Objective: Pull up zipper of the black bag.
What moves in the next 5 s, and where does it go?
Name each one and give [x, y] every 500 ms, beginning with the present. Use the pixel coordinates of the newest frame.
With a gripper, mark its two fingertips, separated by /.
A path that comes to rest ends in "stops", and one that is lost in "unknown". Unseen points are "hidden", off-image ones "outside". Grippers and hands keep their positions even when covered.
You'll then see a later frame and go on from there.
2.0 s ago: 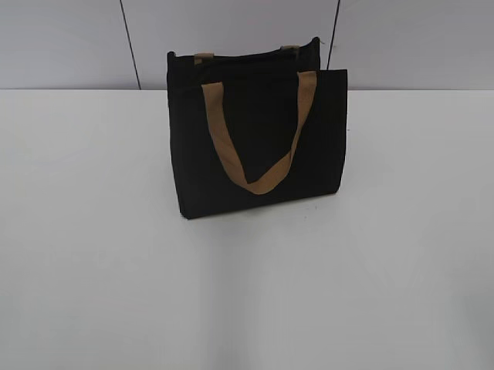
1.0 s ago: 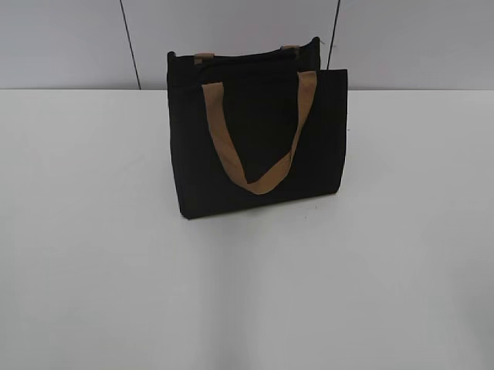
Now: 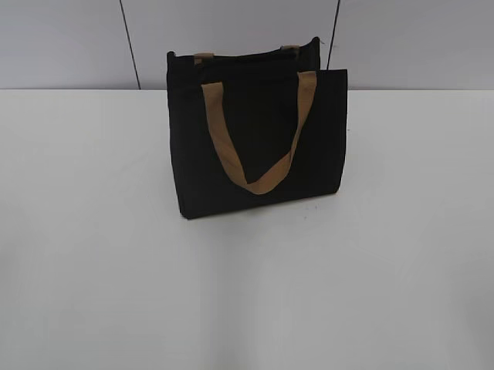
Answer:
metal zipper pull with ring: hidden hidden hidden hidden hidden hidden hidden hidden hidden [163, 96] [159, 70]
robot's left gripper: outside outside outside [39, 123]/[79, 128] [113, 142]/[143, 153] [149, 143]/[175, 156] [176, 151]/[199, 163] [186, 147]/[198, 154] [192, 147]/[193, 148] [172, 121]/[174, 122] [133, 78]/[135, 78]

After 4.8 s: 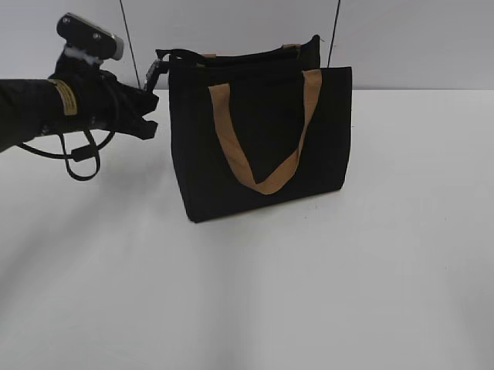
metal zipper pull with ring: [152, 73] [171, 66] [178, 80] [184, 77] [191, 64] [193, 59] stops
robot's left gripper: [150, 99]/[152, 100] [117, 55]/[118, 55] [142, 56]/[144, 57] [138, 45]/[140, 46] [143, 25]/[144, 25] [144, 16]/[146, 16] stops
robot's right gripper: outside outside outside [469, 190]/[490, 165] [410, 81]/[428, 66] [305, 59]/[323, 42] [223, 71]/[240, 54] [194, 80]/[209, 63] [202, 80]/[218, 65] [201, 84]/[217, 69] [188, 76]/[204, 62]

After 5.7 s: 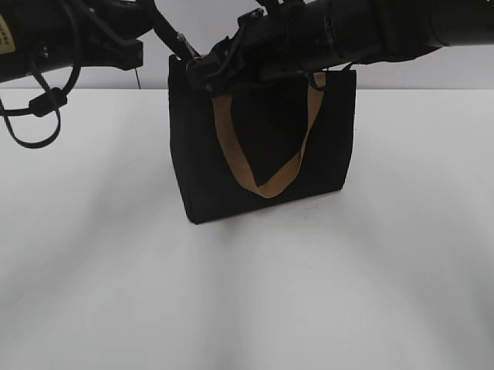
metal zipper pull with ring: [192, 55] [192, 56] [197, 60] [211, 58] [232, 53] [242, 54] [258, 52] [291, 46] [305, 44] [304, 58] [304, 60]
robot's left gripper: [144, 15]/[146, 16] [144, 15]/[146, 16] [141, 26]/[143, 27] [131, 41]/[132, 42] [126, 53]/[127, 54] [103, 55]/[105, 55] [99, 58]/[100, 59] [98, 58]/[100, 59] [98, 58]/[100, 59] [110, 53]/[112, 53] [114, 51]/[122, 53]
robot's right gripper: [191, 77]/[203, 68] [198, 74]/[198, 74] [204, 74]/[204, 74] [217, 74]/[217, 74] [248, 63]/[248, 63] [258, 61]/[258, 61] [268, 51]/[268, 51] [306, 43]/[306, 43] [319, 41]/[319, 41] [317, 38]/[321, 37] [308, 29]/[331, 24]

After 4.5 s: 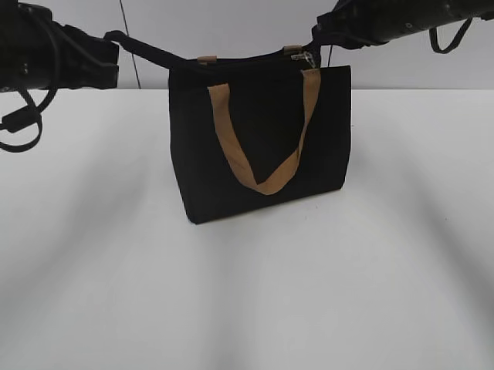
robot's left gripper: [111, 53]/[113, 53] [113, 51]/[122, 54] [70, 104]/[101, 106] [16, 137]/[53, 138] outside outside outside stops
robot's right gripper: [317, 37]/[322, 35] [308, 30]/[331, 24] [320, 41]/[341, 30] [427, 95]/[457, 87] outside outside outside stops

